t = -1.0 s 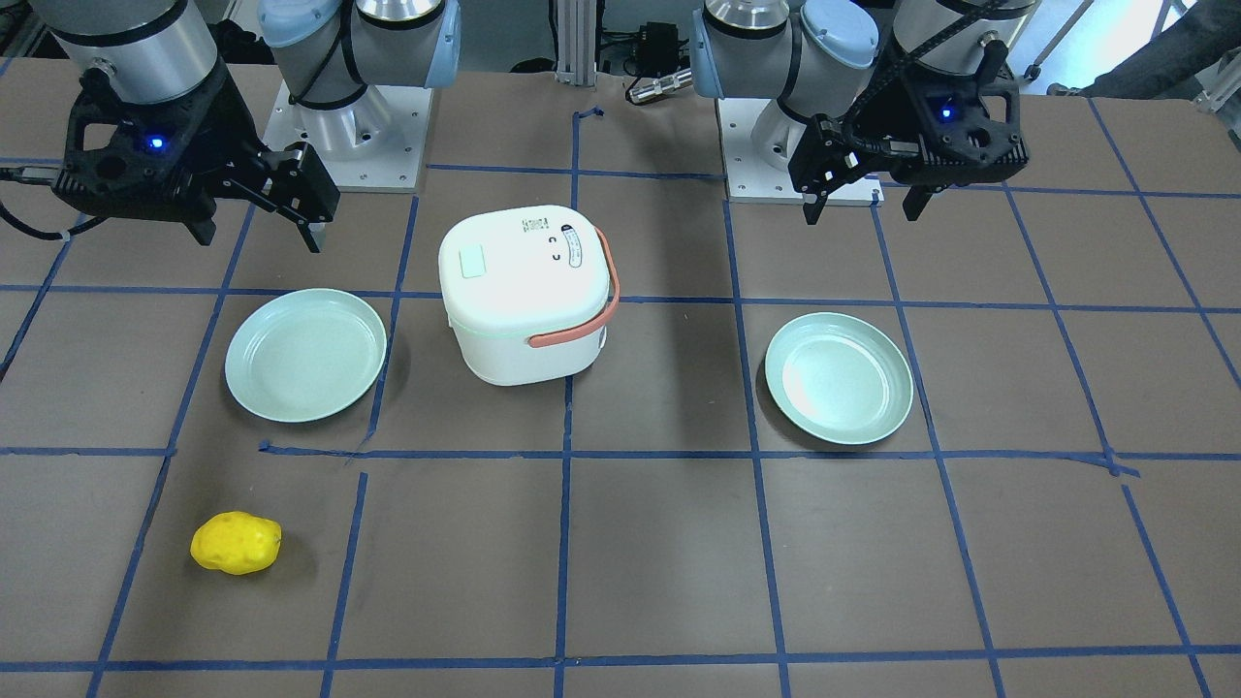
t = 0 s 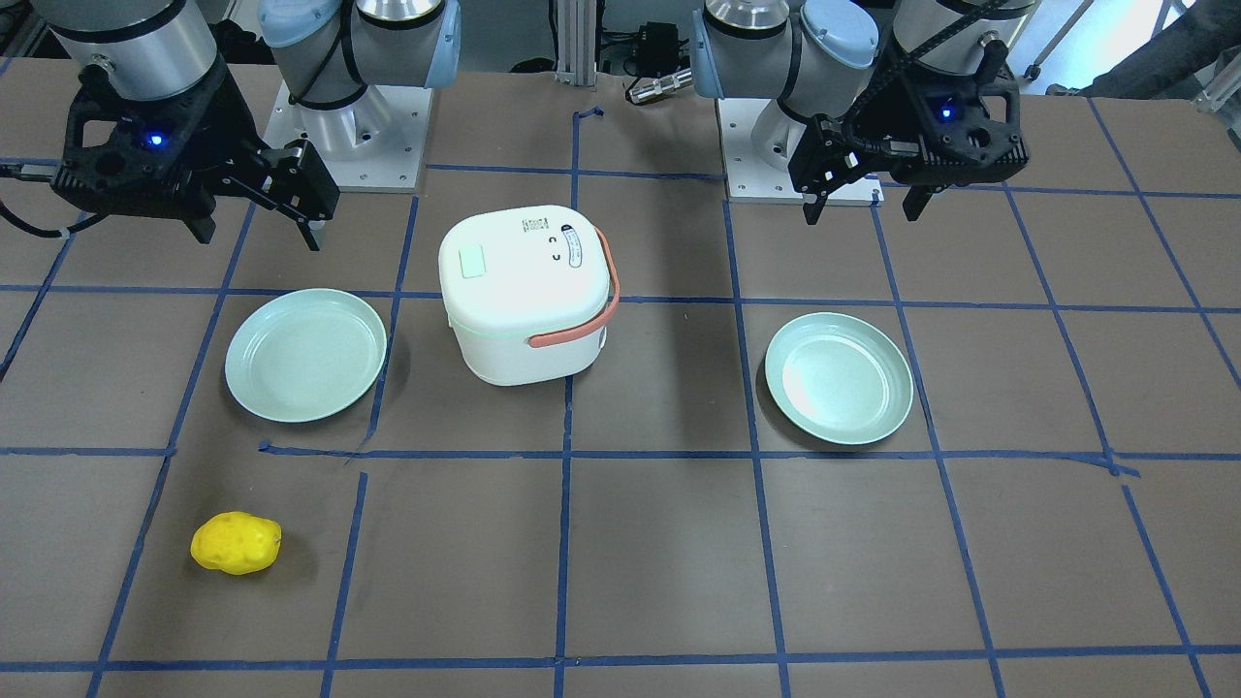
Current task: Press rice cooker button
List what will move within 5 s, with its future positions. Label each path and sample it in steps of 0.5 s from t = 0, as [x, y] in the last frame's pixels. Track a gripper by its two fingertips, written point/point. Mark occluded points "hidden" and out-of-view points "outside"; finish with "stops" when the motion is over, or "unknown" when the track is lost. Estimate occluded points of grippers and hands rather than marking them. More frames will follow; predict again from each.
robot's right gripper: [314, 243]/[213, 234] [313, 244]/[213, 235] [315, 243]/[218, 234] [305, 242]/[250, 238] [334, 232]/[333, 232] [402, 224]/[402, 224] [445, 237]/[444, 237] [458, 252]/[458, 252] [462, 259]/[461, 259] stops

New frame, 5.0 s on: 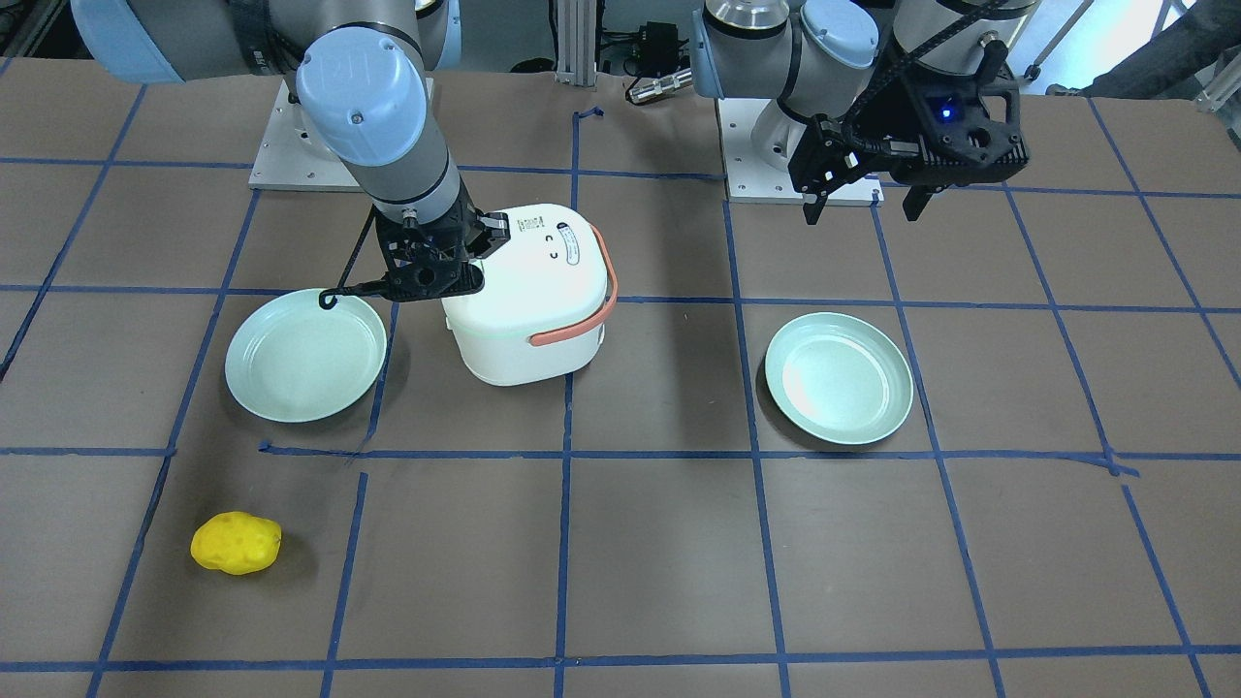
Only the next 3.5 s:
white rice cooker lid: [524, 264] [535, 234] [558, 213] [588, 196] stops
robot's right gripper: [463, 267]/[462, 267] [467, 261]/[446, 263] [451, 248]/[359, 253] [365, 248]/[257, 243] [306, 253]/[195, 245] [294, 252]/[182, 244] stops

